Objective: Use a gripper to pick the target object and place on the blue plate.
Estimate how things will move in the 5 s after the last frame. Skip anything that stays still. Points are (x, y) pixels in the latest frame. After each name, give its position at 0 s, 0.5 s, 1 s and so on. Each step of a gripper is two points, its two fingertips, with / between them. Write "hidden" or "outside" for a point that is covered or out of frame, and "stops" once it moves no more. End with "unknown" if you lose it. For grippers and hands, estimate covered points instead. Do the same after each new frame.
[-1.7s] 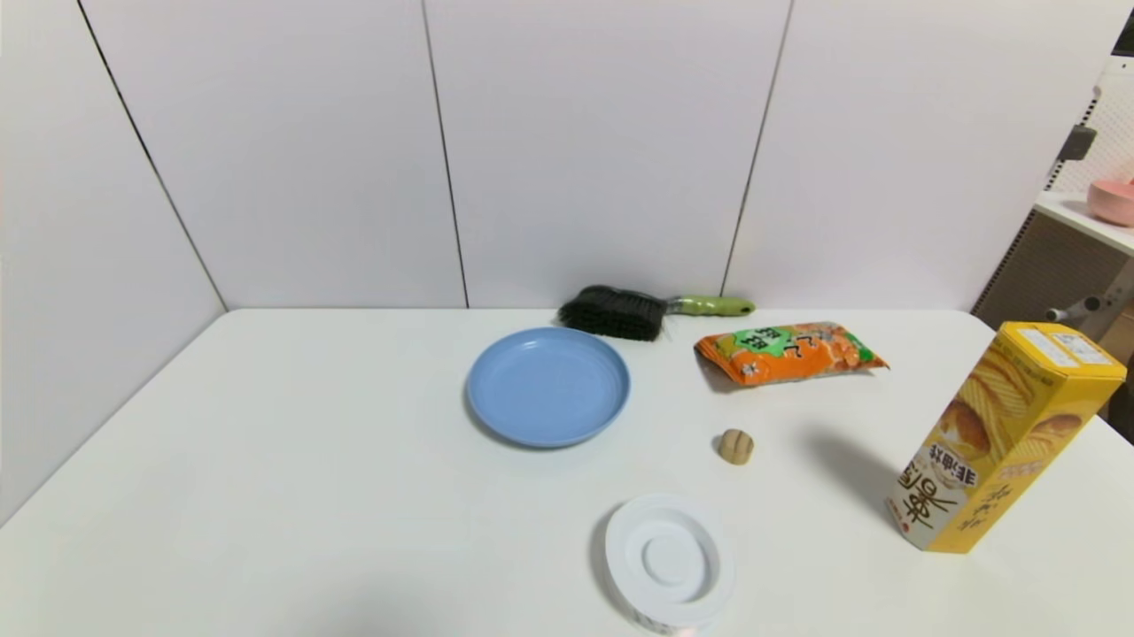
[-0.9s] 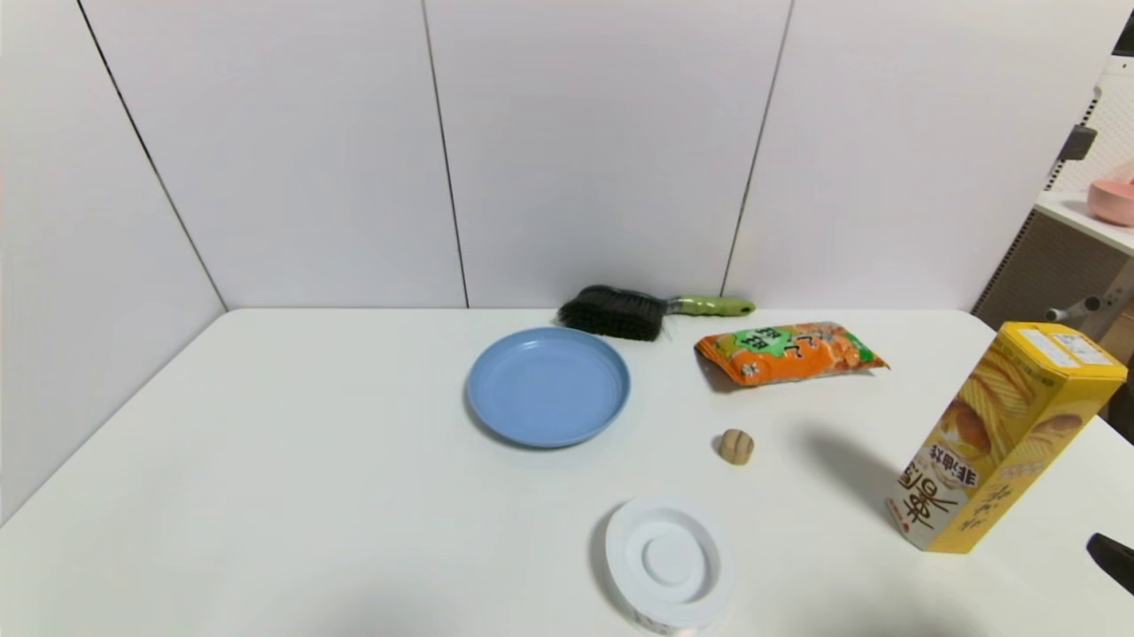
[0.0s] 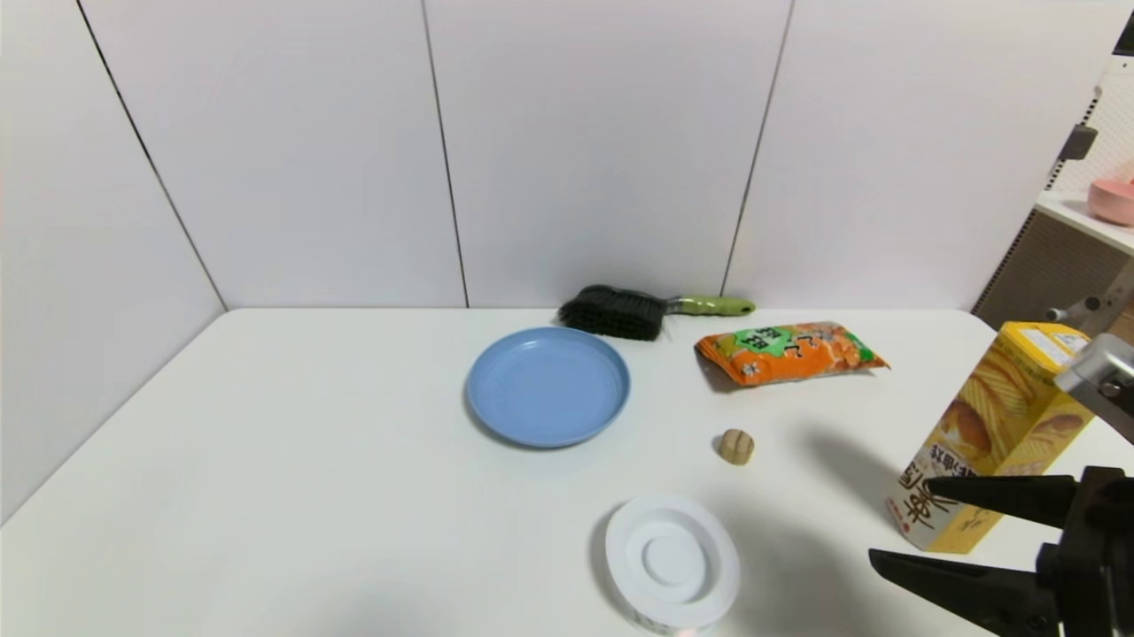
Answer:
tall yellow biscuit box: (1003, 437) (1002, 437) (997, 434) (968, 414) (976, 418) (985, 423) stops
robot's right gripper: (881, 559)/(942, 489) (785, 476)/(857, 435) (720, 427)/(811, 415) (700, 419)/(788, 412) (715, 436)/(804, 428) (707, 443)/(800, 443) (687, 432)/(781, 446) stops

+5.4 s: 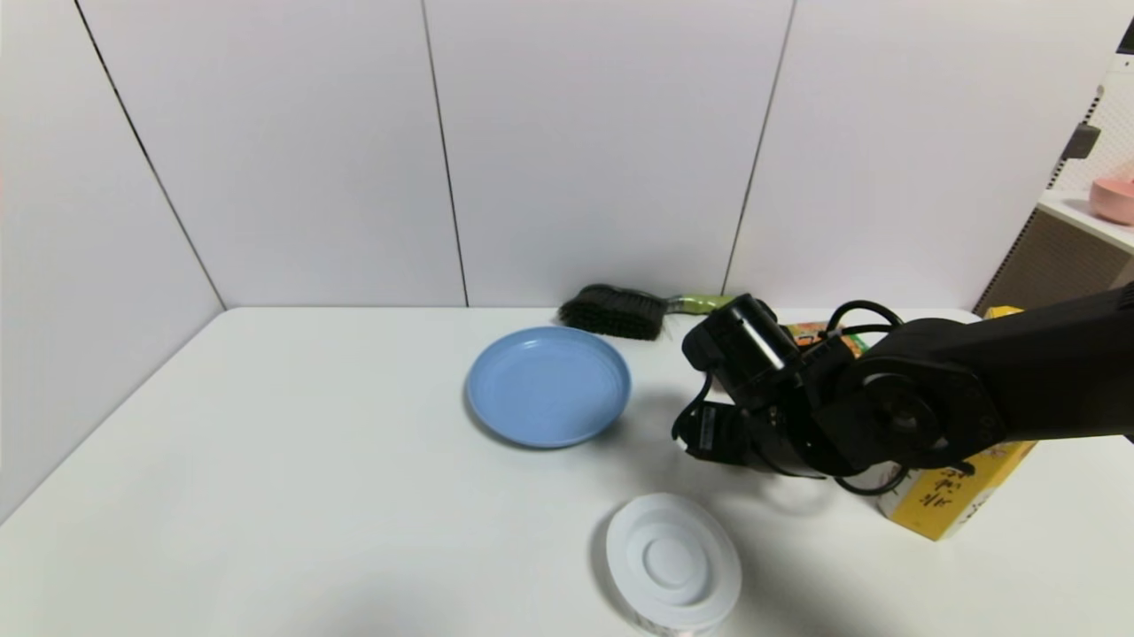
robot's right gripper: (686, 434)/(780, 447) (718, 437)/(768, 445) (736, 442)/(760, 446) (721, 403)/(744, 406) (615, 349)/(637, 351) (572, 364)/(598, 365) (564, 362)/(625, 366) (644, 356)/(737, 360) (821, 497)/(924, 470) outside/(1091, 601) (1102, 576)/outside

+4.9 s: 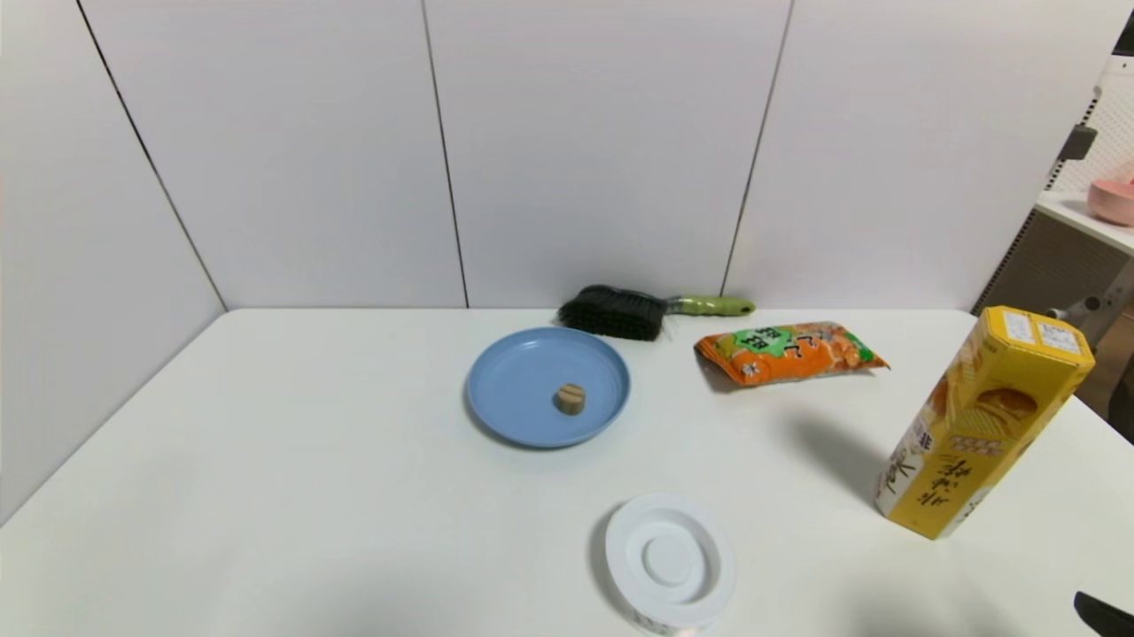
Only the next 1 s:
robot's right gripper: (1085, 601)/outside (1126, 554)/outside outside

